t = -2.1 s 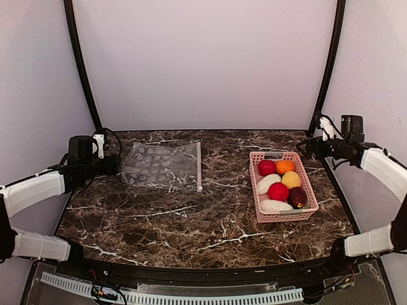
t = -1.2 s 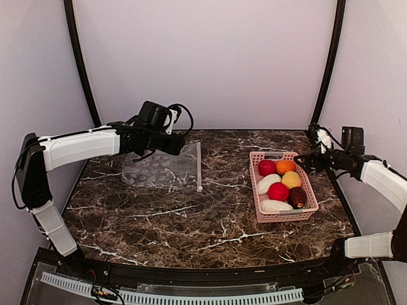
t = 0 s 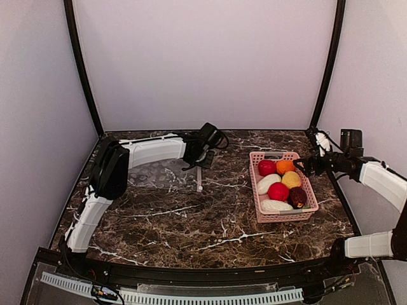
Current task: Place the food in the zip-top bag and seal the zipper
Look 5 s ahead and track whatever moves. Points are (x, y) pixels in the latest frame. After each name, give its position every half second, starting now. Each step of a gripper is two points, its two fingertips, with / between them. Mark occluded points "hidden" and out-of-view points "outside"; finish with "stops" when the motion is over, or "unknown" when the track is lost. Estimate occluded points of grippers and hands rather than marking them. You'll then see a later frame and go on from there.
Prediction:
clear zip-top bag: (163, 166) (163, 166) (167, 161) (180, 148) (183, 150) (186, 151) (186, 151) (186, 146) (182, 146) (176, 147) (168, 150)
robot's left gripper: (195, 158)/(205, 161) (197, 165)/(198, 165) (199, 153)/(199, 153) (197, 133)/(199, 133) (200, 139)/(201, 139) (200, 135)/(202, 135) (193, 135)/(206, 136) (184, 140)/(190, 141) (168, 131)/(169, 131) (165, 138)/(166, 138) (138, 122)/(139, 123)
robot's right gripper: (294, 162)/(310, 151) (294, 163)/(309, 151) (284, 151)/(297, 143) (244, 118)/(253, 115) (212, 135)/(225, 136) (210, 134)/(212, 134) (201, 131)/(202, 131) (203, 128)/(204, 128) (213, 140)/(217, 139) (230, 136)/(233, 128) (266, 149)/(271, 141)

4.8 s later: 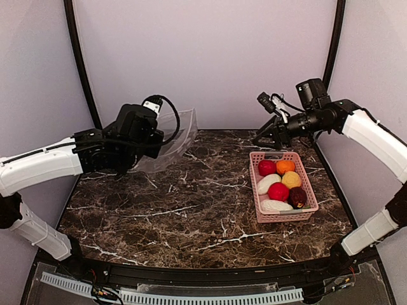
clear zip-top bag: (165, 146) (174, 160) (178, 164) (179, 163) (179, 163) (179, 163) (180, 163) (181, 163) (187, 158) (200, 148) (210, 142)
bright red apple: (278, 192) (278, 192) (278, 192) (278, 192) (278, 192) (277, 191) (276, 182) (276, 173) (268, 145) (252, 123) (237, 120)
robot's left gripper: (150, 130)/(151, 130) (169, 154)/(170, 154) (185, 161)/(185, 161) (185, 160)/(186, 160) (185, 159)/(186, 160) (185, 160)/(186, 160) (185, 161)/(186, 161) (186, 160)/(187, 160) (192, 155)/(193, 155) (206, 146)/(207, 146) (215, 137)/(216, 137)
robot's right gripper: (254, 142)/(258, 135) (273, 163)/(281, 154) (280, 184)/(287, 172) (279, 191)/(286, 180) (276, 196)/(284, 184) (274, 200)/(283, 186) (274, 199)/(282, 187) (275, 190)/(283, 179) (266, 149)/(273, 138) (255, 125)/(256, 116) (238, 124)/(236, 119)

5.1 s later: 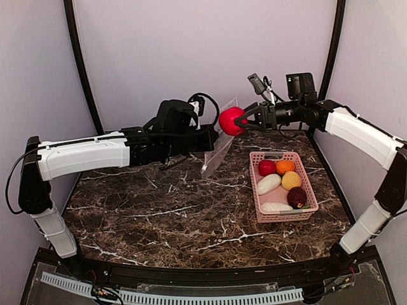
clear zip-top bag: (212, 140) (205, 148) (198, 153) (196, 159) (190, 159) (191, 161) (193, 163) (193, 164) (194, 165) (196, 163) (195, 161)
bright red apple: (233, 121) (231, 124) (225, 131) (220, 132) (214, 141) (196, 155) (178, 168) (180, 173) (183, 177) stops
robot's left gripper: (217, 135)/(217, 135) (217, 137)/(218, 137) (214, 139)/(215, 139) (211, 139)/(212, 139) (209, 138)/(210, 138) (202, 145)/(203, 145) (198, 154)/(199, 154) (195, 152)/(196, 152) (189, 152)/(189, 152) (187, 146)/(188, 146) (183, 142)/(184, 143)
robot's right gripper: (236, 122)/(235, 119) (231, 125)/(235, 123) (223, 134)/(231, 129) (216, 136)/(226, 130) (210, 146)/(221, 135) (232, 151)/(234, 132) (222, 173)/(219, 155) (213, 185)/(210, 171) (210, 177)/(210, 176) (215, 187)/(212, 177) (241, 149)/(238, 131)

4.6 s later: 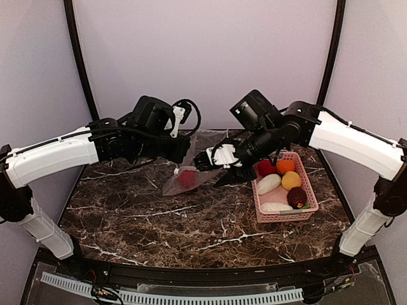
wrinkled white vegetable with green leaves: (280, 207) (280, 207) (280, 207) (280, 207) (280, 207) (279, 207) (279, 202) (270, 174) (252, 149) (231, 126) (210, 104)
robot's left gripper: (188, 145)/(188, 145) (182, 142)/(183, 142) (181, 142)/(181, 143) (179, 144)/(180, 144) (179, 144)/(180, 144) (180, 145)/(181, 145) (180, 146)/(181, 147) (181, 146)/(182, 146) (185, 145)/(186, 146) (192, 143)/(192, 143) (196, 138)/(196, 138)
robot's right gripper: (215, 186)/(210, 170) (251, 152)/(248, 135) (267, 174)/(268, 163) (274, 198)/(274, 189) (279, 211)/(279, 201) (279, 214)/(279, 201) (278, 209)/(278, 200) (269, 181)/(269, 171) (253, 130)/(252, 121) (228, 100)/(227, 96) (208, 96)/(210, 94)

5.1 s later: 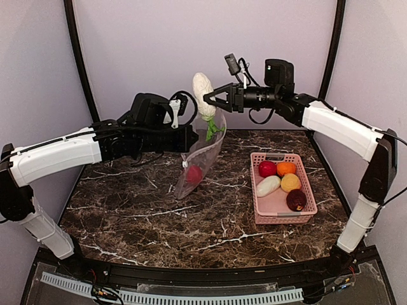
clear zip-top bag: (200, 156) (199, 160) (198, 156) (195, 158) (192, 159) (189, 161) (189, 161) (192, 162) (190, 164) (187, 166) (186, 165)
bright red apple: (193, 174) (196, 180) (194, 175) (189, 174) (184, 173) (180, 172) stops
wrinkled white vegetable with green leaves: (206, 103) (205, 124) (195, 181) (188, 182) (182, 182) (175, 182) stops
robot's left gripper: (196, 137)/(197, 137) (196, 135)/(197, 135) (192, 136)/(193, 136) (173, 122)/(174, 122) (182, 143)/(183, 143) (184, 145)/(184, 145) (184, 145)/(185, 145) (191, 148)/(192, 149) (189, 158)/(189, 158) (183, 155)/(184, 156) (182, 154)/(183, 154)
robot's right gripper: (205, 98)/(207, 96) (204, 114)/(207, 109) (216, 122)/(214, 110) (254, 146)/(255, 127) (265, 161)/(268, 144) (270, 170)/(273, 156) (276, 182)/(277, 169) (273, 187)/(275, 175) (270, 189)/(268, 171) (269, 192)/(264, 176) (268, 195)/(261, 180)

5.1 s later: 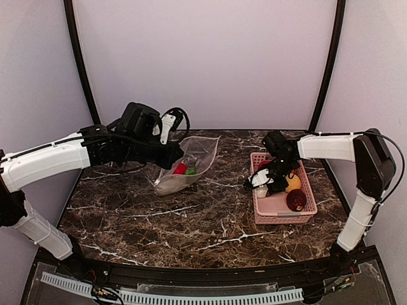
clear zip-top bag: (186, 165) (185, 167) (187, 167) (189, 166) (194, 160) (200, 160) (203, 158) (203, 157) (202, 157) (198, 157) (182, 153)
bright red apple: (179, 171) (179, 172) (180, 173) (182, 172) (187, 171) (195, 172) (200, 172) (200, 172) (198, 173) (196, 171) (179, 167)
wrinkled white vegetable with green leaves: (174, 183) (173, 184) (173, 185) (176, 184) (183, 184) (192, 185) (197, 184) (198, 184) (195, 185) (191, 186) (172, 180)
smooth white radish with green leaves: (268, 186) (268, 185) (266, 170) (256, 133) (237, 103) (226, 99) (219, 112) (213, 122) (210, 146) (204, 163) (187, 164)
robot's left gripper: (181, 153)/(182, 154) (179, 156)/(180, 156) (181, 156)/(182, 156) (185, 156)/(186, 157) (197, 143)/(198, 143) (201, 140)/(202, 140) (202, 136)/(203, 136) (199, 135)/(199, 135) (196, 136)/(196, 136) (192, 138)/(192, 138) (172, 122)/(172, 123)
robot's right gripper: (268, 196)/(261, 181) (267, 195)/(262, 184) (268, 182)/(263, 170) (249, 136)/(249, 121) (236, 83)/(234, 76) (229, 73)/(224, 71) (218, 87)/(215, 87) (211, 108)/(211, 107) (212, 112)/(211, 107) (219, 115)/(215, 103) (242, 123)/(240, 108)

